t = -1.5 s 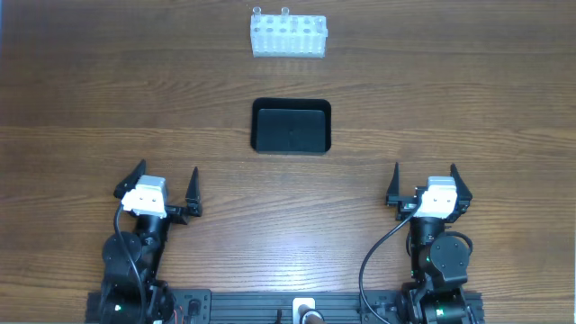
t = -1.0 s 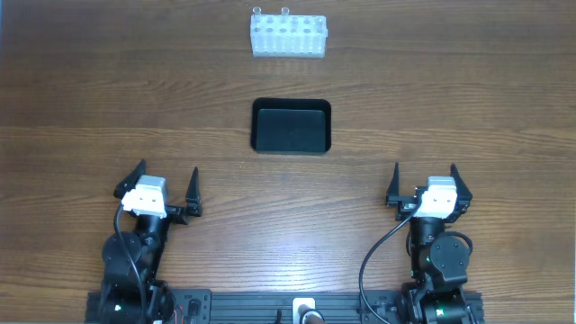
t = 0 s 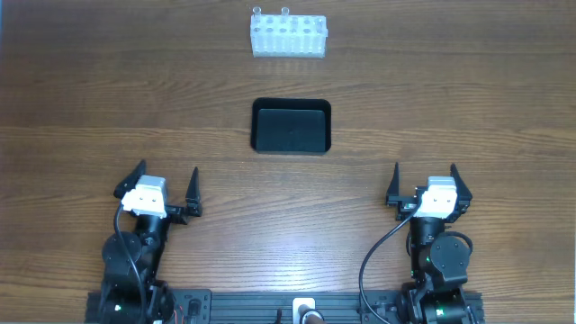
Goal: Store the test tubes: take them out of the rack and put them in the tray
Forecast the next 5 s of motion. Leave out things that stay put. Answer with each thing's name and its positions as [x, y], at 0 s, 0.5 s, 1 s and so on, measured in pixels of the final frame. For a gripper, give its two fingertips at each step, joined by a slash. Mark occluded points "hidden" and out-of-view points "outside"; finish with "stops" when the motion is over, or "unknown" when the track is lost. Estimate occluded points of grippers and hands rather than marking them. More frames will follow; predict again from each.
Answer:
robot's left gripper: [147, 161]/[195, 167] [147, 161]/[195, 167] [147, 161]/[195, 167] [147, 161]/[195, 167] [147, 161]/[195, 167] [136, 137]/[190, 147] [164, 32]/[218, 45] [216, 2]/[260, 10] outside/[273, 4] [235, 1]/[274, 6] [243, 4]/[275, 7]

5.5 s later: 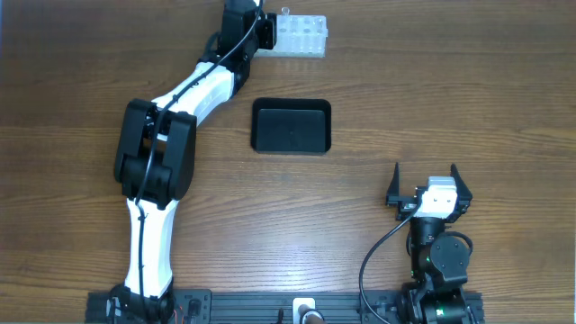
clear test tube: hidden hidden hidden hidden [265, 59] [270, 108] [267, 122] [263, 128] stops
robot's left gripper: [251, 8]/[274, 11] [255, 8]/[267, 9] [258, 8]/[264, 9] outside outside [270, 84]/[274, 84] [267, 99]/[271, 99] [263, 103]/[267, 103] [256, 106]/[275, 106] [255, 31]/[285, 31] outside

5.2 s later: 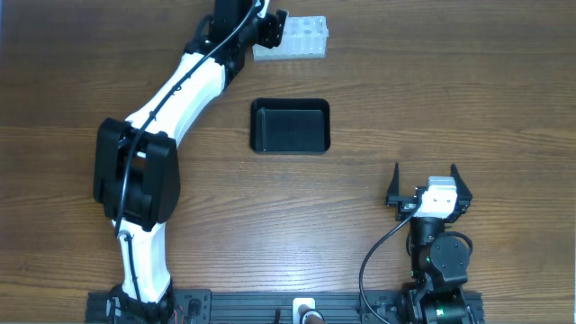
clear test tube: [285, 26] [285, 26] hidden hidden hidden hidden hidden hidden hidden [260, 52] [271, 101]
robot's left gripper: outside/[285, 10] [264, 3]/[290, 14] outside/[293, 8] [271, 4]/[291, 13] [273, 3]/[291, 11] [276, 4]/[293, 11] [281, 7]/[290, 12] [285, 7]/[291, 10] outside [259, 24]/[264, 25] [269, 75]/[274, 75]

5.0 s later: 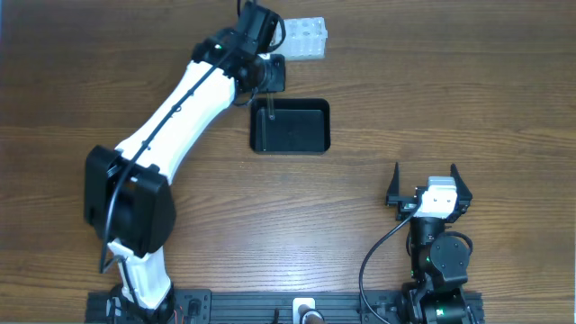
clear test tube: [271, 101] [269, 118] [271, 122] [273, 125] [278, 129] [286, 132] stops
robot's left gripper: [269, 75]/[274, 75] [270, 95]/[275, 95] [273, 100]/[277, 99] [273, 102]/[278, 102] [268, 105]/[284, 105] [217, 6]/[263, 7] [92, 58]/[156, 57] [111, 134]/[168, 135] [136, 156]/[186, 160] [141, 161]/[189, 165] [141, 161]/[189, 165]

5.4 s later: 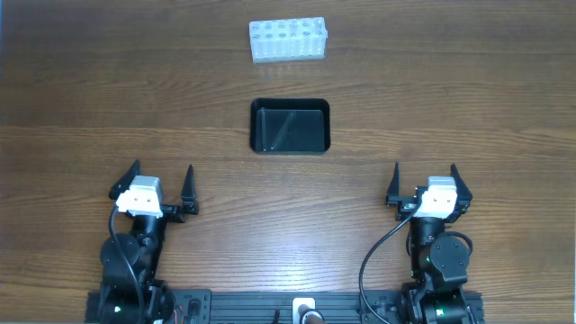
robot's right gripper: [399, 164]/[451, 166] [401, 162]/[453, 164] [409, 139]/[464, 143] [367, 62]/[416, 57] [296, 36]/[339, 27] [269, 24]/[309, 16] [265, 22]/[304, 16] [269, 22]/[303, 17] [277, 25]/[297, 22] [281, 24]/[297, 22] [288, 24]/[296, 23]

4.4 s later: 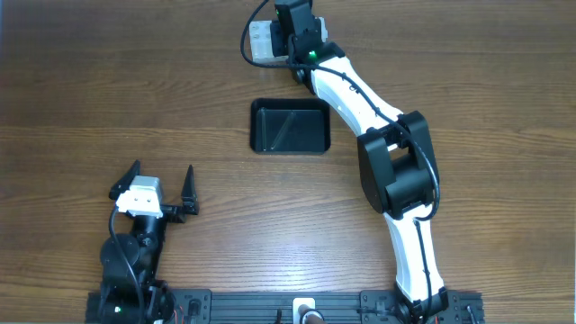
clear test tube: [283, 131] [283, 131] [283, 131] [283, 131] [280, 131] [277, 131] [273, 131] stops
clear test tube: hidden hidden hidden hidden hidden hidden [283, 131] [287, 134] [294, 139] [301, 144] [302, 145]
robot's right gripper: [280, 24]/[297, 22] [287, 24]/[296, 23] [290, 23]/[294, 23] [291, 12]/[293, 11] outside [284, 71]/[286, 70] [280, 102]/[283, 101] [273, 110]/[284, 108] [281, 78]/[302, 73] [298, 14]/[333, 7] [300, 22]/[336, 15]

